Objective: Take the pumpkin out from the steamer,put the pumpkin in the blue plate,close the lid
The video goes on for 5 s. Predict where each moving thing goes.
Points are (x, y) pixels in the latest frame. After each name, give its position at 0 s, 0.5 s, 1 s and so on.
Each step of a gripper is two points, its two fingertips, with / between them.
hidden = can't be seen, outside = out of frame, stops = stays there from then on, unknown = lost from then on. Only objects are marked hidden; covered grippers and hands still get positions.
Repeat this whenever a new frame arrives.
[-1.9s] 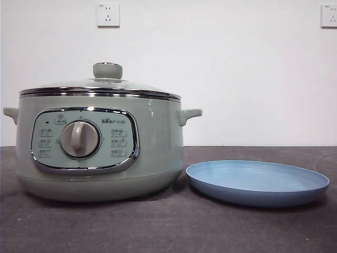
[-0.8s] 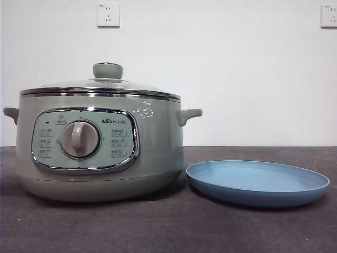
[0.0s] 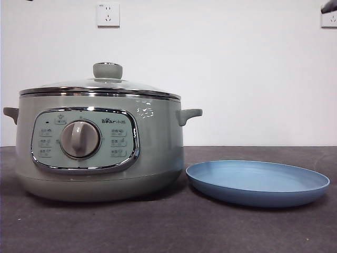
glass steamer lid: (101, 85) (101, 85) (101, 85) (101, 85) (96, 74) (76, 29) (64, 4) hidden hidden (61, 0) (56, 1)
orange pumpkin: hidden hidden hidden hidden hidden hidden hidden hidden hidden (217, 30) (280, 81)
left gripper: outside (70, 26)/(101, 2) (98, 73)/(130, 62) (99, 77)/(123, 72) (101, 77)/(123, 73) outside outside outside outside outside outside
right gripper: (316, 0)/(321, 11) (315, 0)/(320, 16) (317, 0)/(323, 20) (317, 0)/(322, 20) (304, 0)/(312, 18) (249, 0)/(268, 12) (167, 7)/(202, 27) (81, 74)/(129, 85) (84, 134)/(125, 135) (179, 47)/(225, 38) (254, 90)/(302, 69)

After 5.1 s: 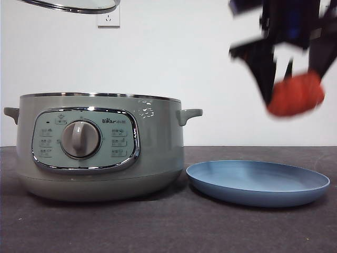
glass steamer lid: (55, 1) (53, 2) (53, 2) (56, 8) (79, 50) (99, 83) stops
orange pumpkin: (295, 93) (259, 143) (260, 168) (265, 169) stops
left gripper: outside outside outside outside (78, 31)/(103, 30) (100, 74)/(123, 72) (98, 73)/(121, 70) (84, 60)/(117, 54) outside outside outside
right gripper: (268, 104)/(316, 80) (233, 144)/(281, 139) (235, 167)/(282, 162) (232, 110)/(283, 114) (246, 21)/(299, 37) (251, 7)/(303, 25) (251, 8)/(304, 26) (257, 15)/(310, 33) outside outside outside

